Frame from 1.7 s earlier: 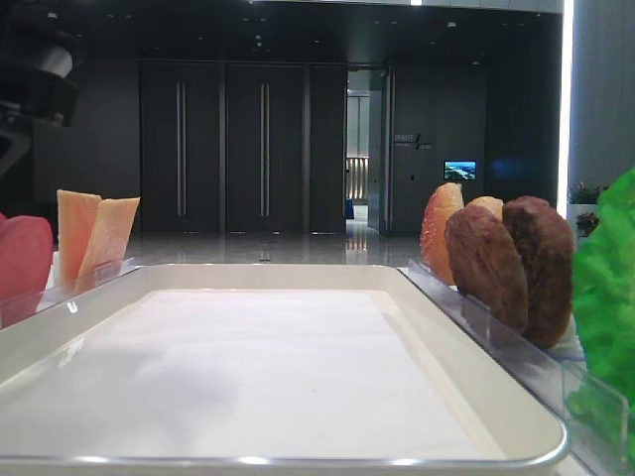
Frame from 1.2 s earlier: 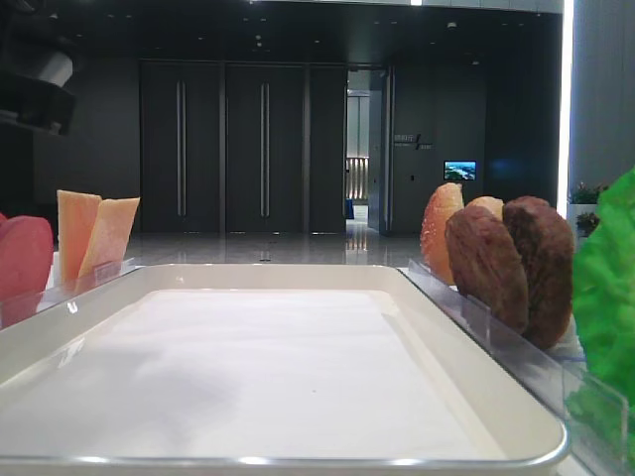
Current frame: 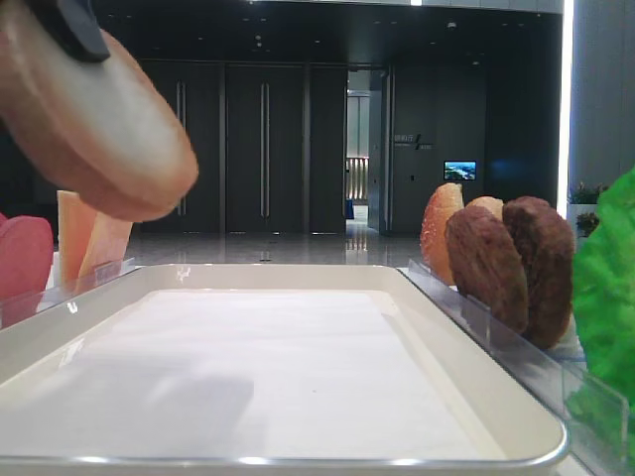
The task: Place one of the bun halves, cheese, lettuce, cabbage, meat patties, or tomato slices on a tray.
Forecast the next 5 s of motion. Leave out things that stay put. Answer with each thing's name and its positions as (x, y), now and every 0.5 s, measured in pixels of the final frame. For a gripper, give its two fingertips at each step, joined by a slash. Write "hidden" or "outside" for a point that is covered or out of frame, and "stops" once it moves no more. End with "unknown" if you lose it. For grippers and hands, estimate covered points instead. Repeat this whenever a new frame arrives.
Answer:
toasted bottom bun half: (87, 109) (195, 133) (212, 256) (237, 280) (242, 305) (230, 330) (215, 353) (200, 375) (195, 382) stops
black robot gripper: (97, 55)/(35, 99) (182, 80)/(136, 114) (201, 205)/(156, 237) (223, 233)/(179, 264) (227, 258)/(182, 289) (220, 254)/(159, 300) (212, 240)/(129, 306) (204, 225)/(99, 313) (193, 146)/(87, 225) outside outside

